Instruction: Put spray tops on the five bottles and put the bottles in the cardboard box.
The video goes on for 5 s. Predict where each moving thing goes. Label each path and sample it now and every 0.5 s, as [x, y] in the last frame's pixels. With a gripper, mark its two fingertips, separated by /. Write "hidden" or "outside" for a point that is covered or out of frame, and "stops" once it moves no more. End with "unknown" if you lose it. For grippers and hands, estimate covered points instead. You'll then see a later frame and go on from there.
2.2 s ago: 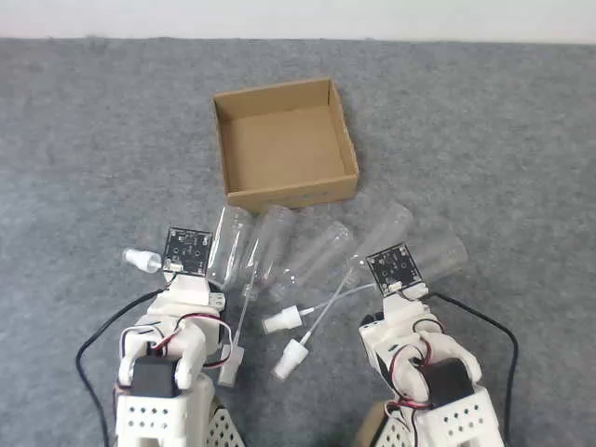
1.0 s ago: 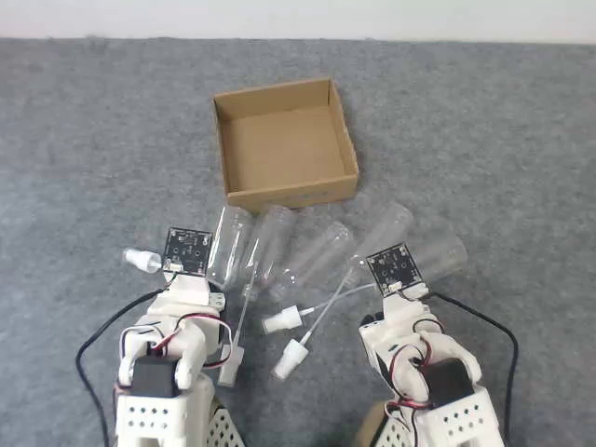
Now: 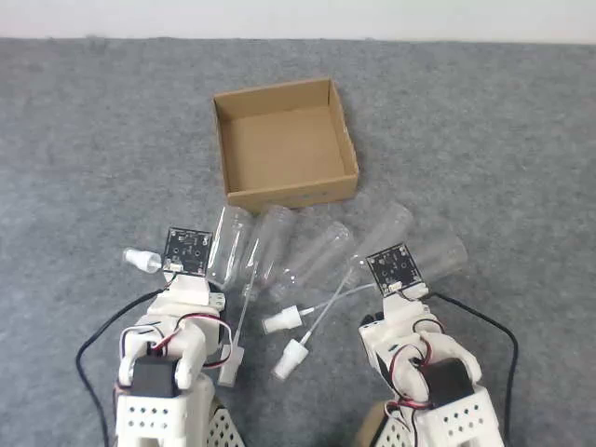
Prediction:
right gripper: [369, 316]/[379, 312] [369, 316]/[379, 312] [369, 316]/[379, 312] [369, 316]/[379, 312] [369, 316]/[379, 312] [369, 316]/[379, 312] [372, 315]/[382, 311] [395, 296]/[405, 295] [426, 268]/[436, 269] [442, 248]/[453, 249] [453, 236]/[463, 236]

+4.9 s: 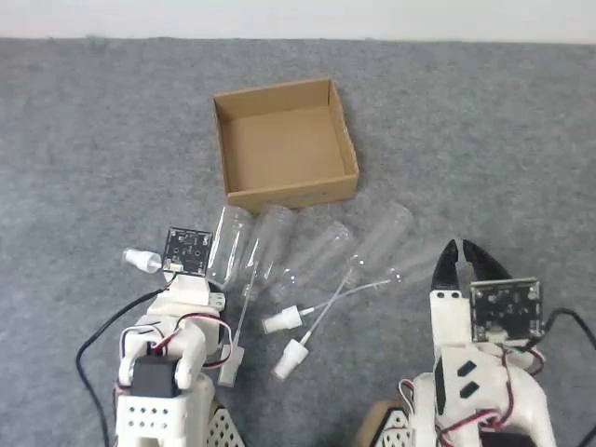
clear plastic bottle: [429, 261] [429, 261] [429, 261] [429, 261] hidden hidden hidden hidden hidden [445, 293] [447, 298]
right gripper: [453, 239]/[464, 239] [450, 224]/[461, 224] [407, 259]/[418, 251] [412, 284]/[435, 261] [409, 287]/[433, 253] [402, 292]/[426, 252] [402, 295]/[426, 254] [407, 297]/[430, 258] [414, 299]/[438, 263] [422, 300]/[450, 268] [423, 299]/[456, 273]

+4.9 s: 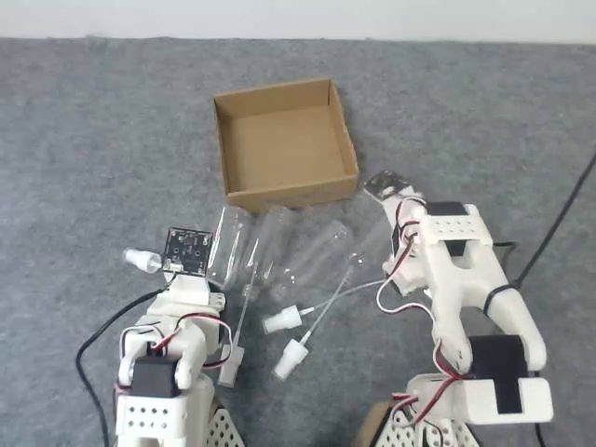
right gripper: [424, 299]/[456, 273] [422, 297]/[457, 273] [422, 297]/[457, 272] [423, 300]/[457, 274] [424, 304]/[458, 278] [426, 308]/[458, 280] [426, 312]/[459, 284] [426, 312]/[459, 284] [429, 316]/[458, 285] [432, 316]/[462, 286] [431, 310]/[465, 286]

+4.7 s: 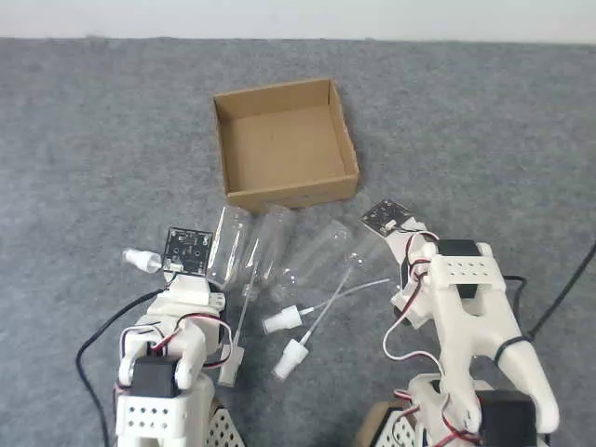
clear plastic bottle: hidden hidden hidden [441, 255] [435, 249] [424, 234] [422, 232] [422, 234] [420, 235] [416, 236] [420, 239]
right gripper: [434, 316]/[465, 286] [429, 306]/[465, 287] [424, 296]/[465, 288] [419, 262]/[464, 260] [410, 233]/[458, 234] [398, 218]/[447, 219] [396, 215]/[443, 216] [397, 214]/[442, 216] [396, 213]/[439, 215] [392, 215]/[434, 217] [397, 218]/[438, 221]

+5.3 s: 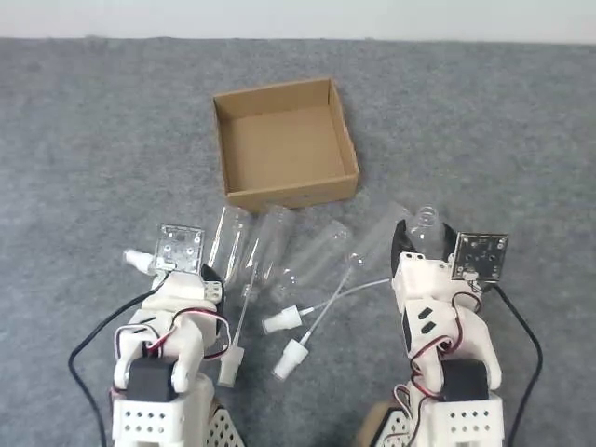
left gripper: [191, 261]/[201, 263] [181, 237]/[191, 239] [175, 241]/[185, 245] [183, 265]/[199, 269] [146, 275]/[170, 276] [122, 271]/[155, 269] [120, 274]/[155, 265] [119, 276]/[154, 262] [118, 276]/[153, 258] [115, 270]/[149, 249] [110, 263]/[139, 240]

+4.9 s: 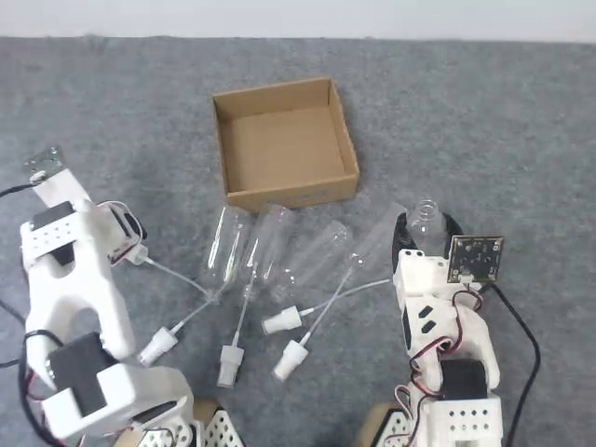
white spray top with tube: [153, 264] [153, 264] [153, 264] [150, 269] [148, 273] [142, 279] [133, 286] [121, 266] [108, 246] [104, 232] [115, 222]
left gripper: [111, 264]/[140, 240] [109, 263]/[136, 240] [107, 263]/[133, 240] [108, 265]/[132, 244] [109, 267]/[132, 247] [109, 268]/[129, 251] [107, 266]/[125, 253] [92, 246]/[110, 233] [76, 226]/[95, 212] [69, 208]/[88, 194] [76, 194]/[95, 180]

